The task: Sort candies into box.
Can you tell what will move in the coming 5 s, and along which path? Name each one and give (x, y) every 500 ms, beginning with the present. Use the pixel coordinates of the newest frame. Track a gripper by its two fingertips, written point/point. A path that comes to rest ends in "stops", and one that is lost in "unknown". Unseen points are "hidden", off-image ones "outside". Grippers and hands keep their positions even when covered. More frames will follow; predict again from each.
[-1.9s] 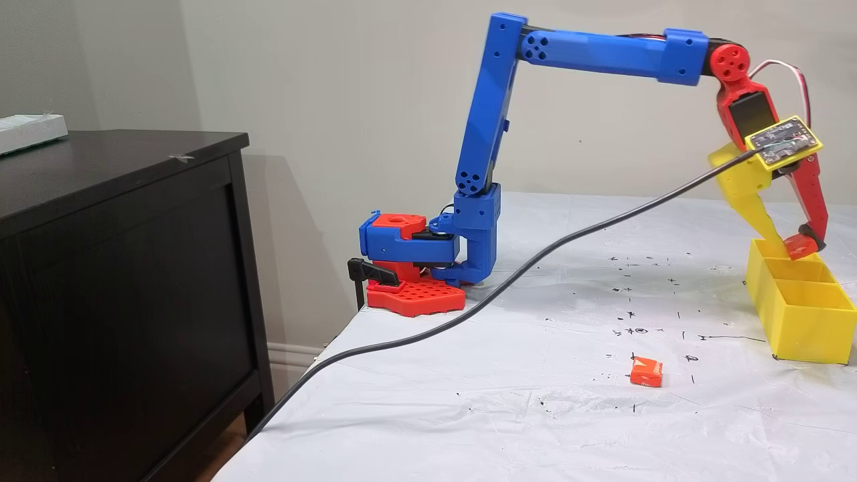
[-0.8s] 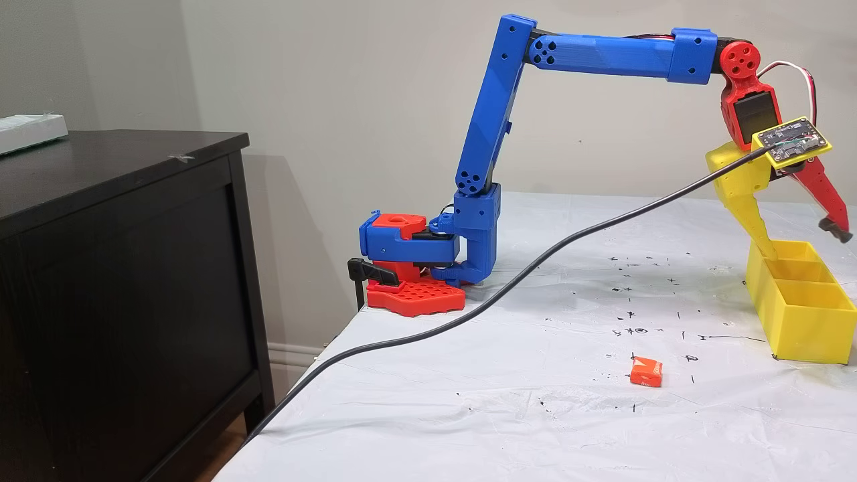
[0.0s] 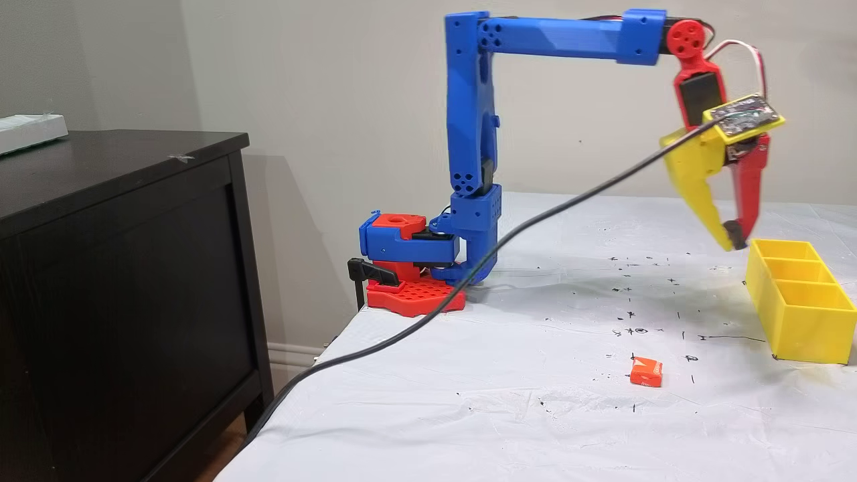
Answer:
red wrapped candy: (647, 372) (647, 372) (647, 372) (647, 372) (647, 372) (647, 372) (649, 370) (705, 330) (761, 291) (796, 273) (800, 280)
yellow and red gripper: (730, 250)/(743, 248) (668, 297)/(682, 296) (625, 341)/(703, 339) (604, 371)/(683, 374) (616, 376)/(694, 379) (627, 379)/(667, 384) (631, 375)/(669, 380) (688, 339)/(726, 339) (745, 303)/(782, 297) (781, 286)/(818, 277) (784, 292)/(823, 284)

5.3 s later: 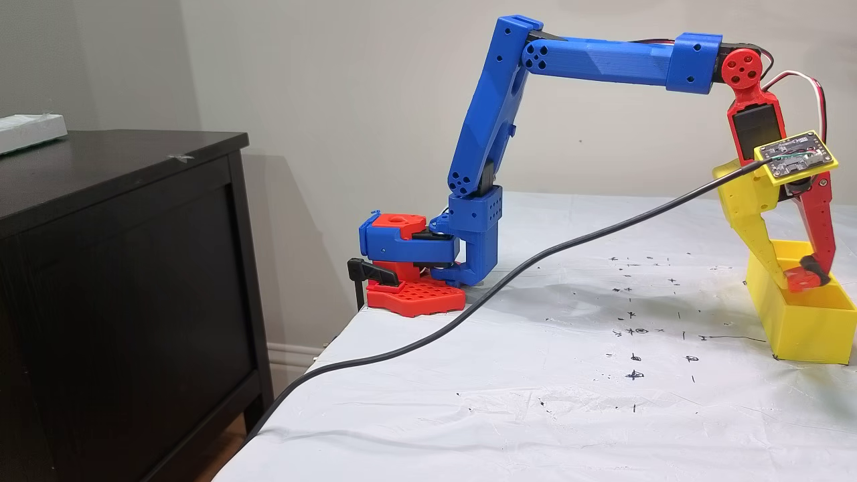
yellow and red gripper: (786, 289)/(825, 283) (790, 285)/(842, 269) (760, 267)/(784, 264) (687, 249)/(697, 247) (613, 267)/(621, 264) (596, 277)/(603, 275) (594, 285)/(601, 284) (592, 292)/(599, 291) stops

